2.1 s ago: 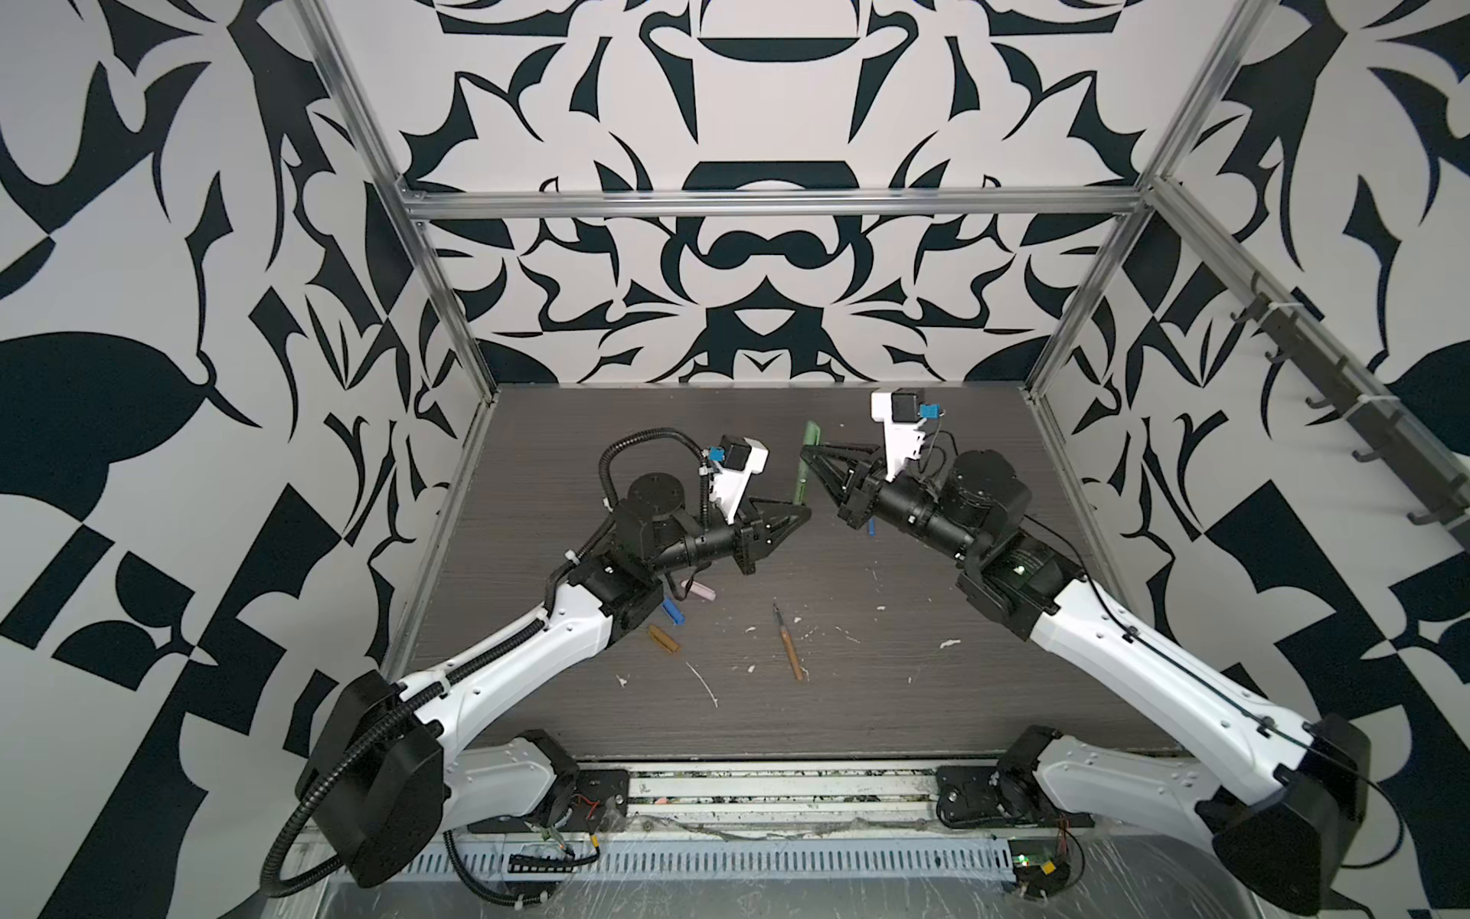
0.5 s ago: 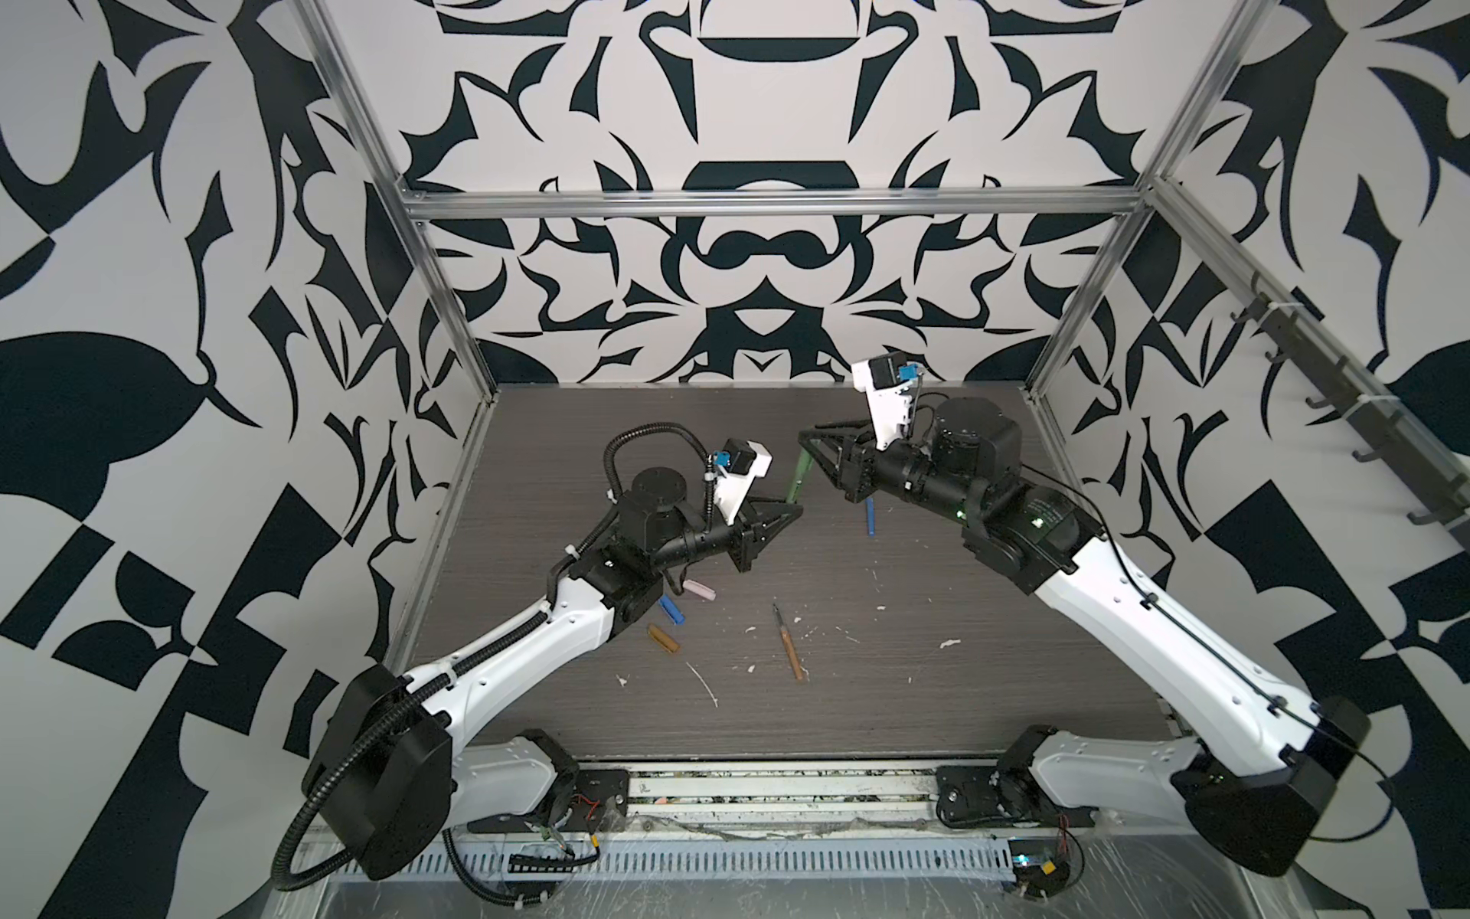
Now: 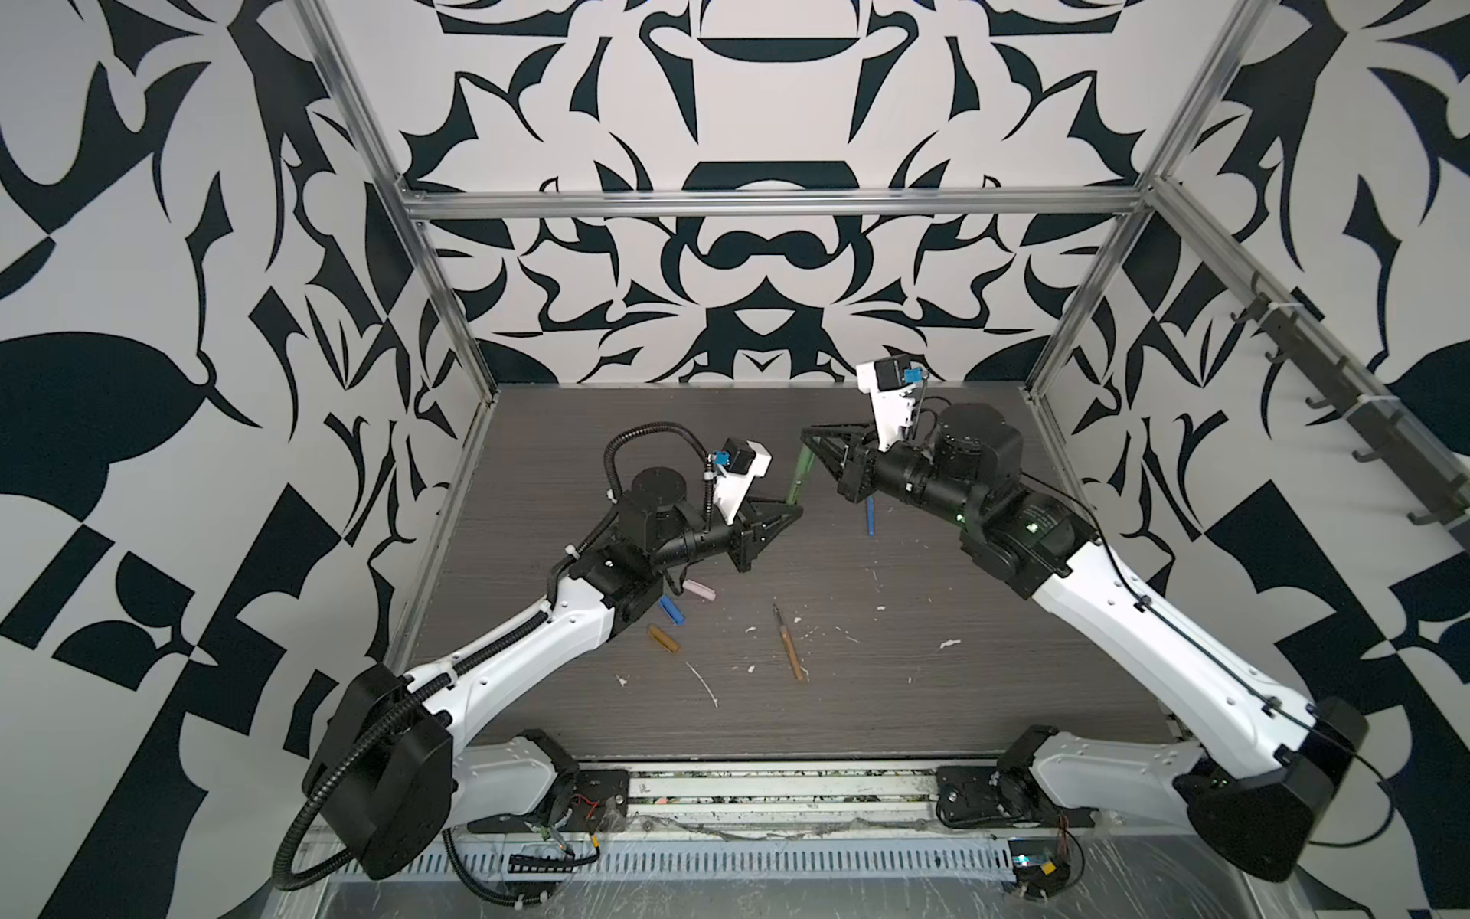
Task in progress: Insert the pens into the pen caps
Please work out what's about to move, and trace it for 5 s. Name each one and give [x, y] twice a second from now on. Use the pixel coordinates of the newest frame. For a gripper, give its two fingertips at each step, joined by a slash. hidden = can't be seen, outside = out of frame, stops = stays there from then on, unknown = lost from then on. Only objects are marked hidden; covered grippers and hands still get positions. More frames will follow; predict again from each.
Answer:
green capped pen: [799, 473] [808, 476] [818, 480] [803, 468] [788, 456] [776, 446] hidden hidden [783, 505] stops
robot's left gripper: [797, 504]/[801, 508] [805, 500]/[808, 504] [811, 503]/[815, 507] [810, 505]/[813, 508] [775, 489]/[779, 493] [780, 483]/[785, 483] [777, 530]/[782, 528] [790, 514]/[794, 512] [782, 524]/[792, 521] [772, 504]/[788, 501] [682, 508]/[701, 504]
robot's right gripper: [801, 435]/[805, 433] [812, 438]/[816, 436] [820, 446]/[824, 444] [817, 451]/[821, 450] [817, 452]/[828, 447] [869, 528]/[883, 527] [890, 534]/[903, 536] [890, 536]/[904, 539] [888, 538]/[901, 540] [885, 540]/[897, 542] [864, 540]/[870, 540]

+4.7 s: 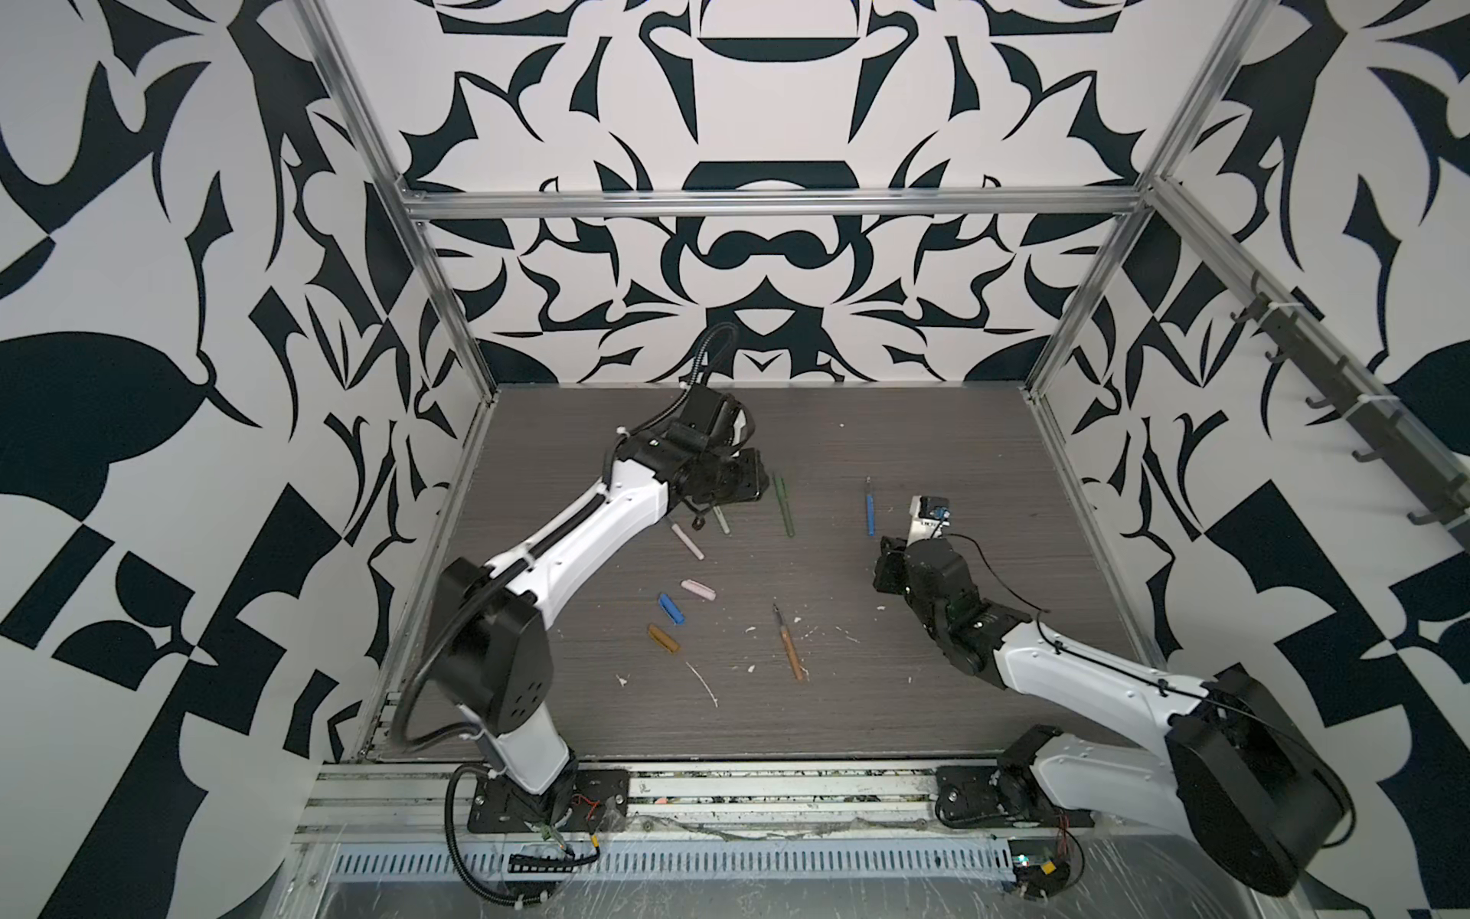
blue pen cap: [671, 609] [671, 609] hidden hidden hidden hidden hidden hidden hidden hidden [829, 558]
robot's left gripper: [748, 485]/[766, 483] [659, 458]/[687, 454] [596, 445]/[624, 428] [592, 446]/[620, 428] [598, 442]/[625, 425] [597, 440]/[624, 422] [598, 439]/[625, 421] [611, 432]/[638, 416] [654, 434]/[674, 422] [673, 440]/[693, 429] [689, 448]/[708, 438]
robot's right gripper: [883, 540]/[894, 542] [825, 541]/[827, 541] [699, 595]/[709, 589] [668, 604]/[675, 599] [664, 605]/[670, 600] [663, 611]/[670, 605] [665, 612]/[670, 608] [695, 559]/[700, 556] [820, 540]/[825, 540] [825, 555]/[837, 555] [853, 489]/[869, 491]

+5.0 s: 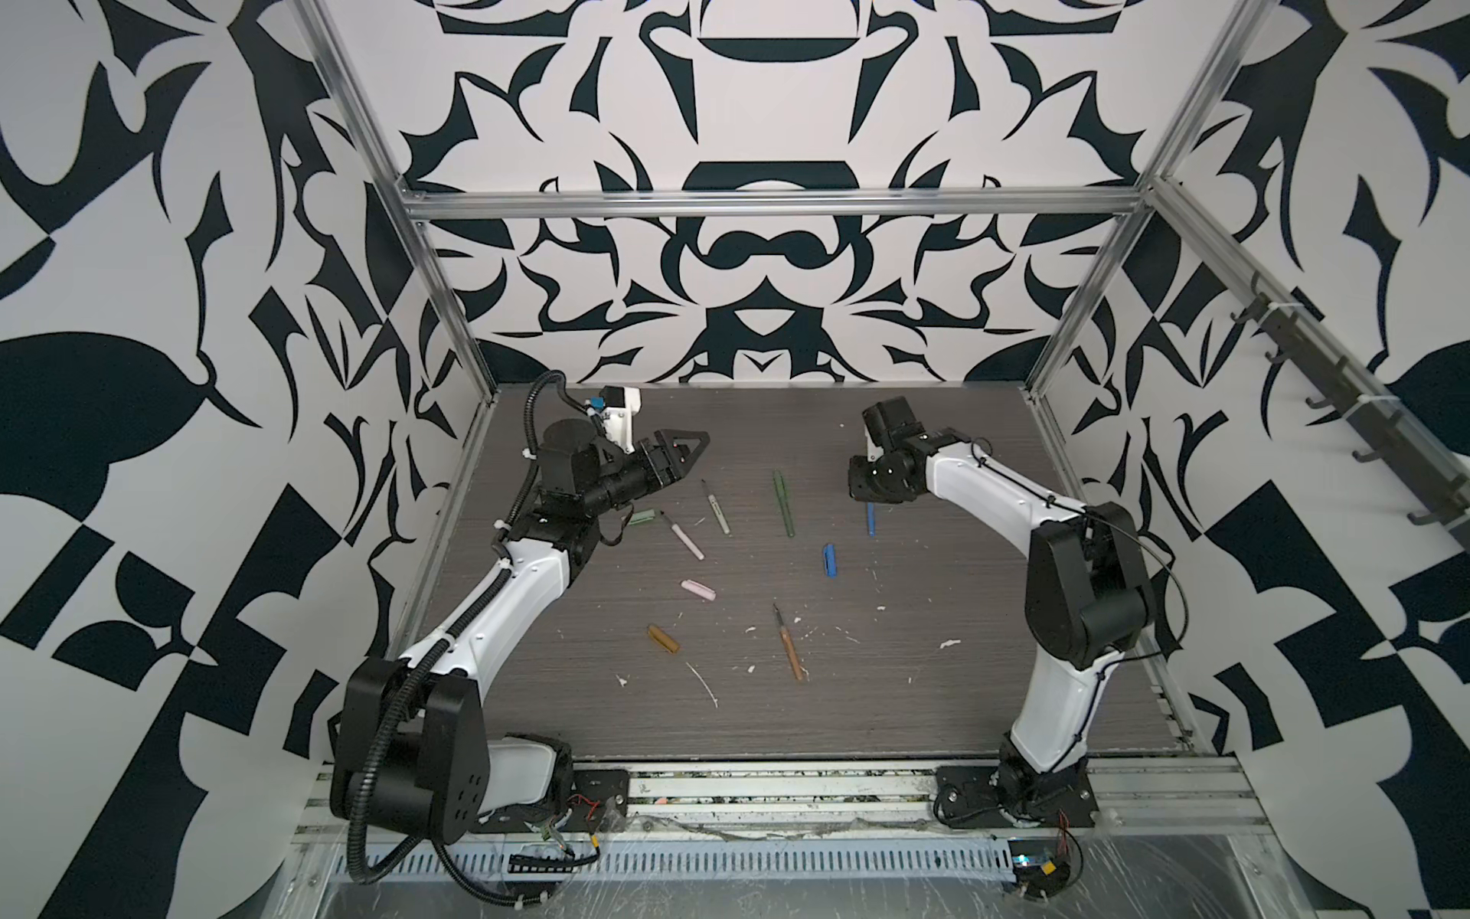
blue pen: [868, 508] [868, 508] [875, 505] [834, 474] [801, 472] [791, 470] [781, 464] stops
robot's left gripper: [689, 448]/[708, 438] [720, 460]/[739, 453] [731, 460]/[748, 454] [783, 480]/[793, 483] stops
robot's right gripper: [853, 489]/[869, 491] [865, 501]/[875, 502] [870, 499]/[875, 499] [820, 457]/[824, 457] [794, 467]/[797, 467] [786, 462]/[790, 462] [796, 471]/[807, 472] [857, 489]/[867, 491] [829, 541]/[839, 542] [823, 547]/[833, 547] [822, 553]/[830, 553]

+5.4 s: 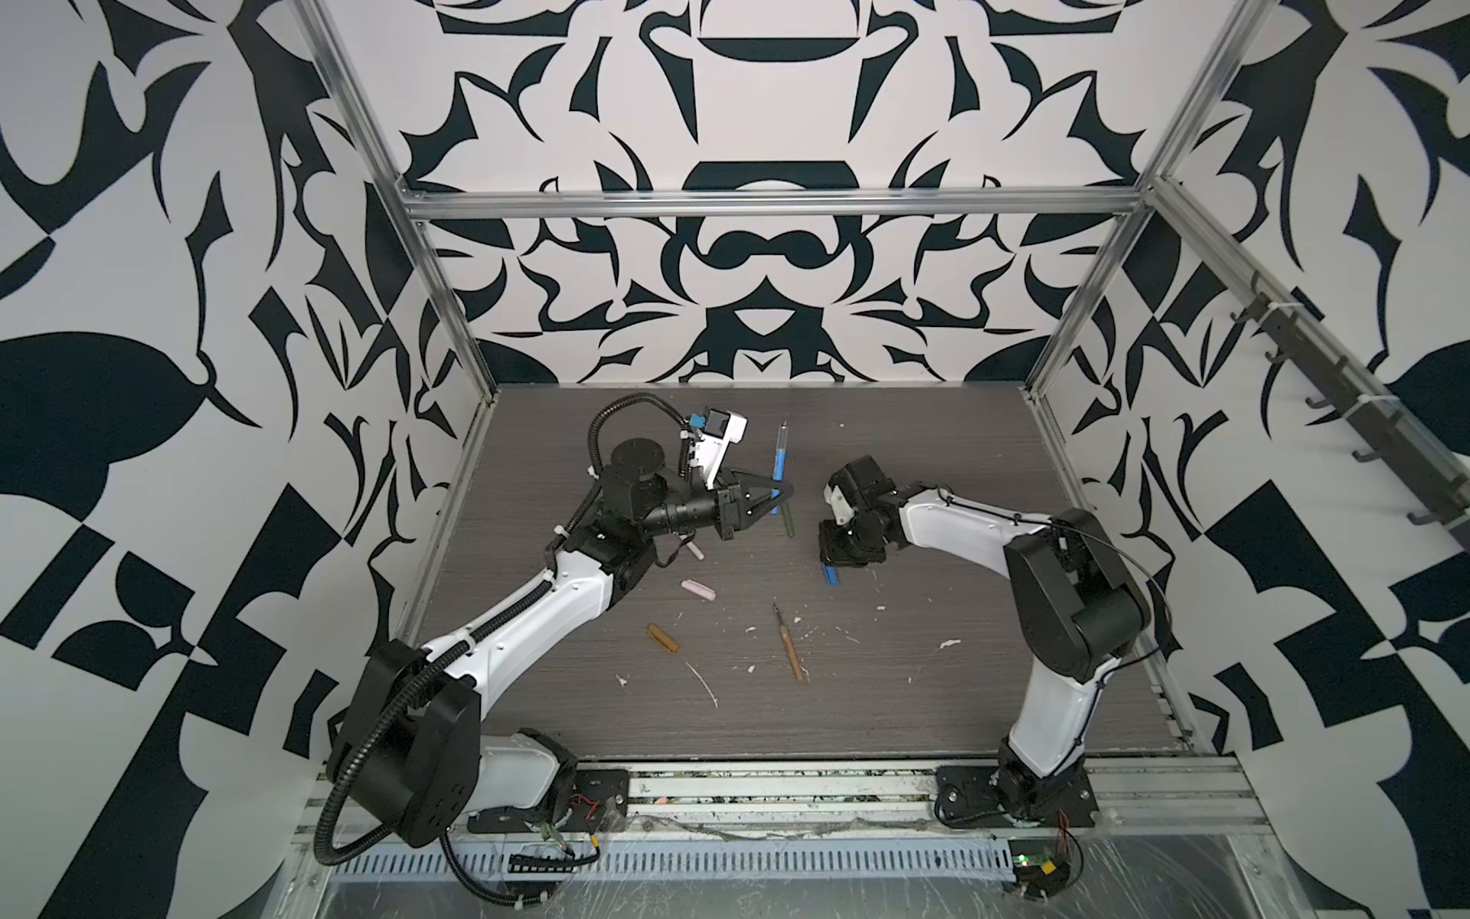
blue pen cap: [829, 567] [821, 490] [813, 414] [805, 394] [798, 405] [796, 419] [792, 444] [791, 449] [793, 444] [794, 451] [793, 458]
robot's right gripper: [823, 557]/[829, 557] [818, 438]/[823, 437] [816, 372]/[822, 372] [807, 369]/[812, 368] [804, 373]/[808, 372] [797, 395]/[802, 394] [790, 426]/[795, 426] [786, 450]/[794, 448] [797, 445]/[810, 441] [782, 422]/[793, 420] [782, 442]/[795, 439]

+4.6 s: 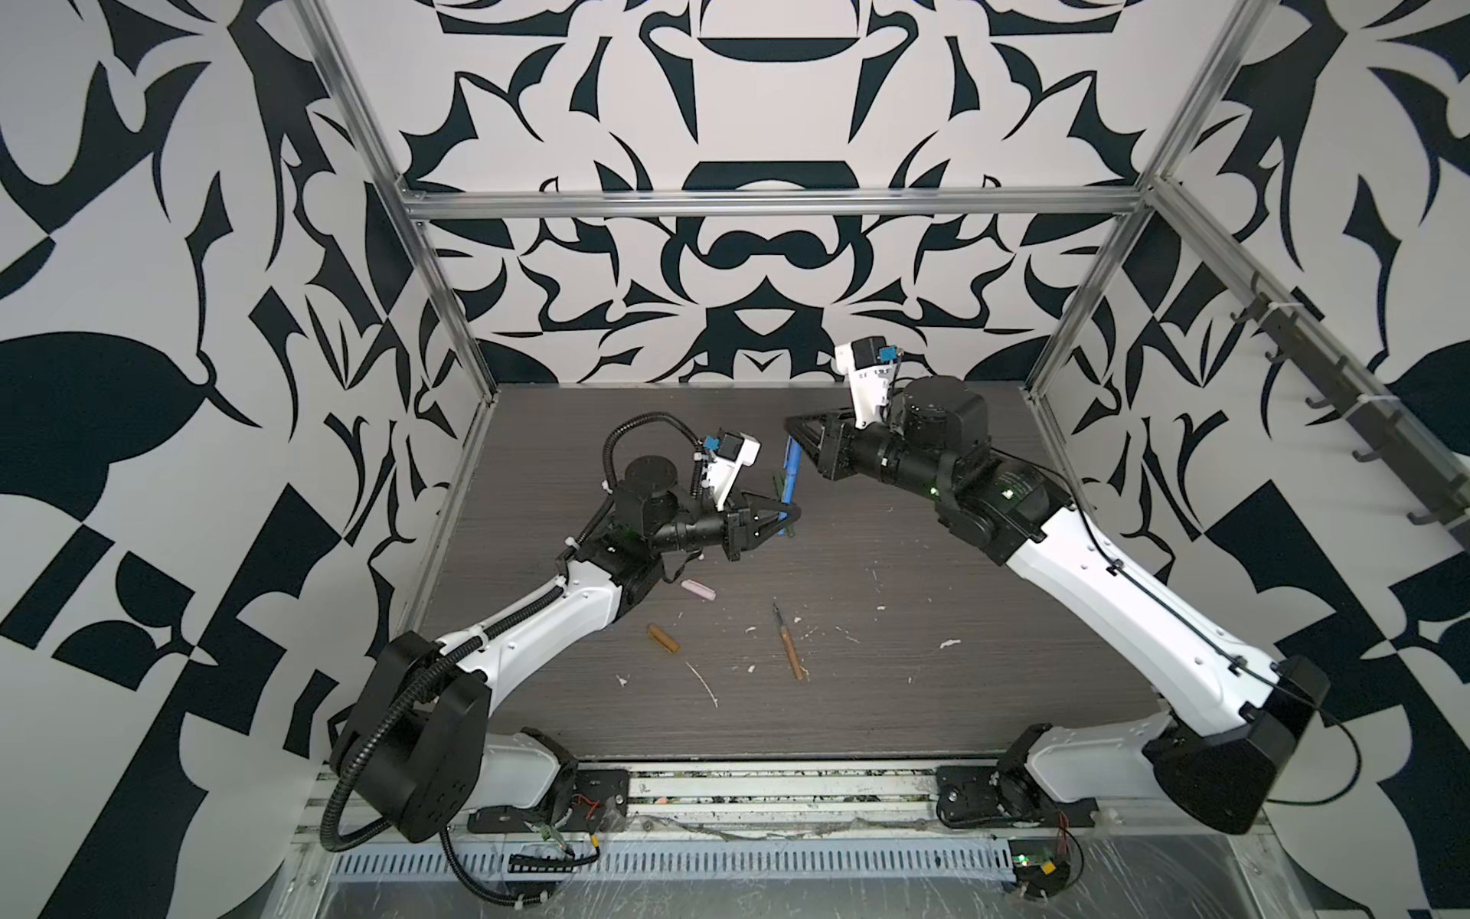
blue pen cap: [795, 453] [792, 459] [797, 455] [791, 463] [777, 478] [767, 473] [756, 429] [768, 422] [830, 377] [828, 469] hidden
blue pen: [788, 487] [788, 489] [790, 487] [787, 492] [775, 505] [765, 503] [755, 466] [765, 459] [821, 419] [825, 499] [822, 519]
robot's left gripper: [797, 509]/[799, 511] [798, 509]/[800, 512] [800, 512]/[802, 514] [798, 513]/[800, 516] [781, 525]/[784, 528] [775, 530]/[777, 533] [770, 490]/[773, 492] [774, 491]/[777, 494] [734, 458]/[772, 484] [675, 449]/[727, 457] [674, 459]/[727, 465]
robot's right gripper: [783, 423]/[791, 422] [789, 438]/[802, 435] [794, 428]/[807, 426] [786, 441]/[790, 440] [767, 463]/[771, 461] [762, 469]/[766, 466] [746, 479]/[752, 476] [744, 473]/[747, 471] [800, 419]/[804, 418] [818, 521]/[822, 521] [813, 516]/[824, 517]

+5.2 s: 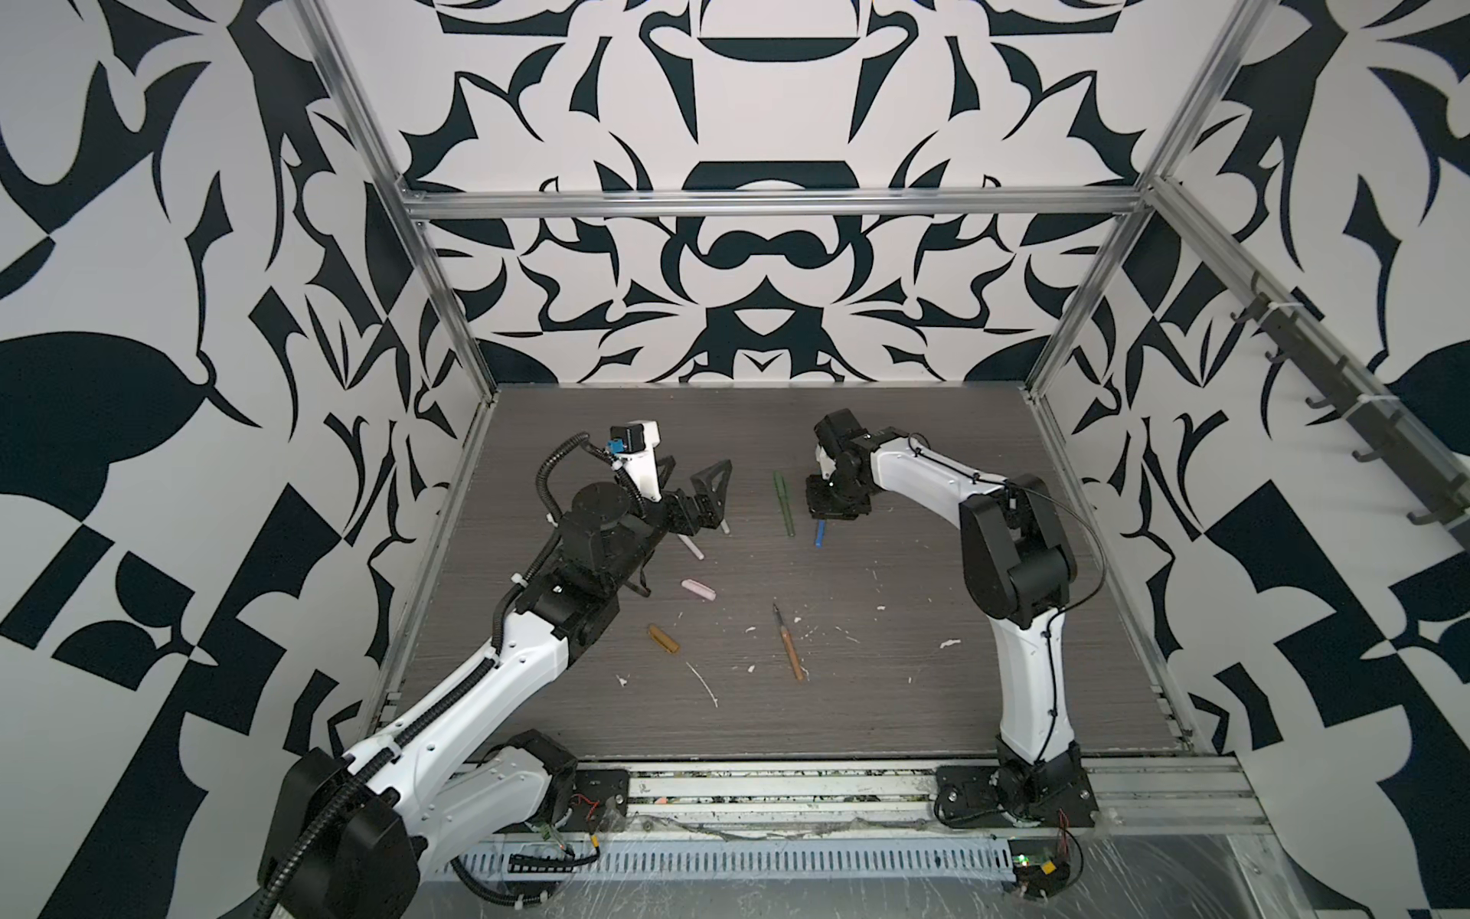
pink pen: [682, 535] [682, 535] [682, 535] [682, 535] [682, 535] [687, 535] [720, 510] [770, 462] [777, 449] [768, 451] [763, 454]
robot's left gripper: [674, 459]/[727, 463] [657, 462]/[710, 458] [618, 469]/[666, 452] [597, 472]/[643, 448] [592, 471]/[638, 446] [591, 471]/[637, 445] [611, 457]/[654, 437] [709, 446]/[727, 443] [773, 471]/[778, 473] stops
robot's right gripper: [812, 515]/[825, 515] [788, 493]/[799, 491] [729, 537]/[740, 532] [697, 556]/[708, 549] [676, 539]/[686, 532] [678, 529]/[680, 527] [697, 501]/[701, 500] [774, 461]/[777, 461] [779, 439]/[782, 439] [769, 443]/[772, 443] [759, 449]/[761, 449]

